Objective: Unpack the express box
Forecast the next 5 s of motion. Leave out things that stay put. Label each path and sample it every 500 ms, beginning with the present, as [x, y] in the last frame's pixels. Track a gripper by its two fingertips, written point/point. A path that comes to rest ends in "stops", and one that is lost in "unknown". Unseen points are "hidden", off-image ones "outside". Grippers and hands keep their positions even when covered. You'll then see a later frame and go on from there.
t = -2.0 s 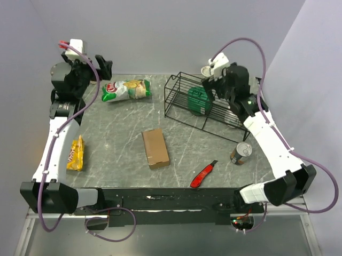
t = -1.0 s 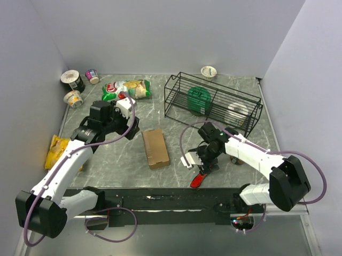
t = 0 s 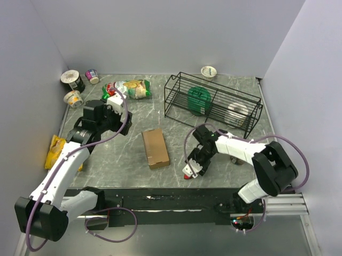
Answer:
red utility knife: [196, 167] [193, 163] [191, 163] [189, 165] [188, 162] [181, 137] [171, 116] [172, 115] [174, 113] [174, 113] [175, 92]
robot's left gripper: [115, 114]/[131, 123] [121, 113]/[136, 123] [128, 117]/[142, 127] [125, 119]/[140, 129] [128, 117]/[142, 127] [144, 110]/[152, 127] [156, 101]/[160, 117] [161, 105]/[164, 117] [164, 110]/[165, 116] [166, 110]/[166, 114] [167, 91]/[168, 93]
robot's right gripper: [198, 168]/[189, 161] [197, 154]/[188, 138] [186, 159]/[192, 148] [199, 174]/[201, 160] [198, 164]/[197, 158] [192, 142]/[192, 139] [179, 122]/[179, 119] [178, 120]/[178, 117] [179, 118]/[179, 114] [179, 117]/[179, 114] [196, 82]/[204, 72]

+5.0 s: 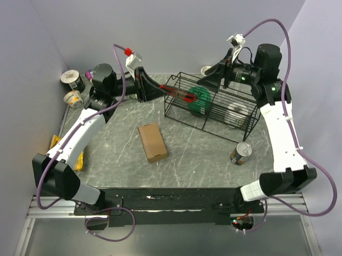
red utility knife: [175, 92] [175, 88] [175, 87] [177, 99] [178, 109] [176, 110] [176, 109] [178, 93] [179, 87] stops
robot's left gripper: [167, 91]/[168, 93] [169, 86]/[169, 88] [169, 85]/[169, 87] [154, 90]/[158, 103] [159, 99]/[161, 111] [163, 107]/[164, 115] [167, 109]/[167, 113] [170, 98]/[171, 101] [174, 94]/[173, 97] stops
robot's right gripper: [196, 82]/[204, 72] [191, 93]/[193, 85] [184, 93]/[184, 92] [187, 96]/[187, 93] [183, 111]/[183, 107] [181, 111]/[182, 108] [179, 111]/[179, 107] [188, 93]/[195, 79] [188, 93]/[189, 81] [179, 97]/[179, 85] [177, 95]/[178, 86]

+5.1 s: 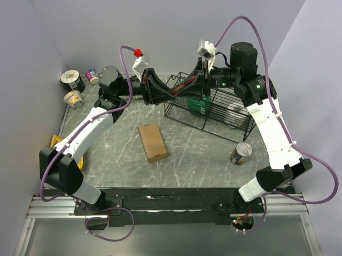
brown cardboard box: [153, 142] [153, 142] [153, 142] [153, 142] [153, 142] [155, 142] [159, 141] [161, 143] [166, 149] stops
red utility knife: [180, 87] [183, 88] [183, 96] [178, 110] [174, 114] [170, 116] [168, 116] [170, 118] [175, 124] [166, 134] [157, 141]
robot's left gripper: [176, 95]/[176, 97] [176, 92]/[176, 97] [131, 120]/[135, 127] [132, 147]/[132, 148] [138, 144]/[138, 144] [153, 151]/[153, 151] [138, 126]/[140, 127] [140, 124]/[144, 124] [146, 141]/[149, 141] [146, 134]/[149, 134] [149, 139]/[152, 138]
robot's right gripper: [177, 94]/[178, 87] [176, 90]/[177, 87] [186, 98]/[188, 95] [181, 106]/[184, 104] [168, 119]/[171, 117] [169, 115]/[172, 113] [164, 118]/[166, 116] [167, 119]/[169, 116] [172, 125]/[174, 122] [166, 139]/[168, 135] [154, 142]/[156, 139]

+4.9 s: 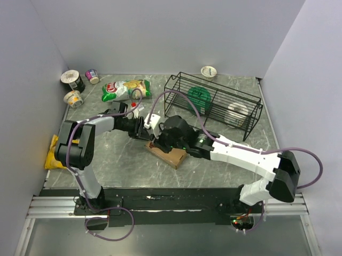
red utility knife: [158, 142] [155, 139] [153, 140] [152, 140] [153, 140] [153, 141] [153, 141] [154, 142] [157, 144] [163, 146] [169, 149]
robot's right gripper: [154, 143]/[156, 140] [150, 139]/[152, 136] [148, 142]/[150, 139] [147, 141]/[149, 138] [147, 142]/[150, 139] [148, 143]/[150, 139] [148, 142]/[150, 139] [148, 143]/[150, 140] [155, 148]/[157, 145] [163, 151]/[165, 148] [169, 155]/[171, 152]

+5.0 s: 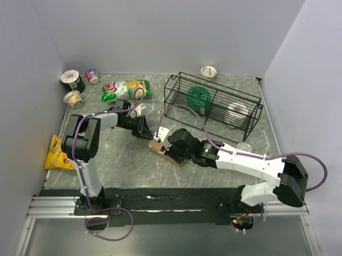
brown cardboard box: [168, 149] [169, 148] [170, 147] [171, 143] [172, 143] [172, 143] [172, 143] [171, 144] [157, 145] [153, 145] [153, 145]
red utility knife: [169, 149] [179, 152] [186, 153] [195, 133] [200, 131] [204, 133] [208, 135] [206, 132] [203, 129] stops
robot's left gripper: [152, 138]/[154, 138] [153, 138]/[154, 138] [153, 138]/[154, 137] [149, 118]/[155, 121] [160, 124]/[163, 140] [158, 122]/[162, 138] [151, 126]/[162, 132] [148, 135]/[160, 138] [125, 142]/[138, 145] [140, 122]/[147, 130] [144, 130]/[149, 137]
robot's right gripper: [169, 155]/[171, 152] [179, 160]/[181, 157] [185, 158]/[187, 155] [190, 132]/[192, 129] [211, 126]/[214, 124] [213, 136]/[215, 133] [207, 136]/[209, 133] [205, 133]/[207, 130] [202, 129]/[204, 126] [199, 127]/[201, 124] [201, 130]/[203, 127]

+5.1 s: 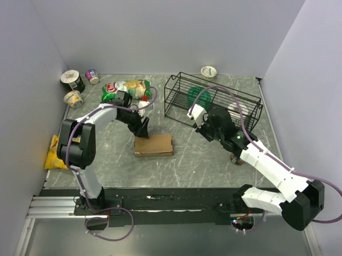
brown cardboard box: [153, 145] [154, 141] [155, 137] [154, 132] [154, 130] [154, 130] [154, 130] [154, 130] [154, 132] stops
red utility knife: [201, 128] [201, 128] [200, 127] [199, 126] [198, 125] [198, 125] [202, 129] [199, 124] [189, 119] [182, 119] [178, 118]
robot's left gripper: [144, 130]/[149, 137] [149, 130]/[150, 132] [150, 126]/[150, 126] [149, 127]/[149, 127] [138, 111]/[146, 117] [146, 115]/[151, 128] [153, 119]/[157, 133] [151, 121]/[155, 135] [147, 127]/[151, 137] [146, 131]/[151, 140] [146, 131]/[151, 139]
robot's right gripper: [201, 130]/[203, 127] [200, 130]/[203, 127] [200, 131]/[202, 128] [199, 131]/[201, 128] [197, 127]/[199, 125] [197, 126]/[199, 123] [200, 131]/[202, 128] [197, 129]/[200, 126] [187, 118]/[190, 115] [174, 119]/[177, 116] [174, 118]/[177, 116]

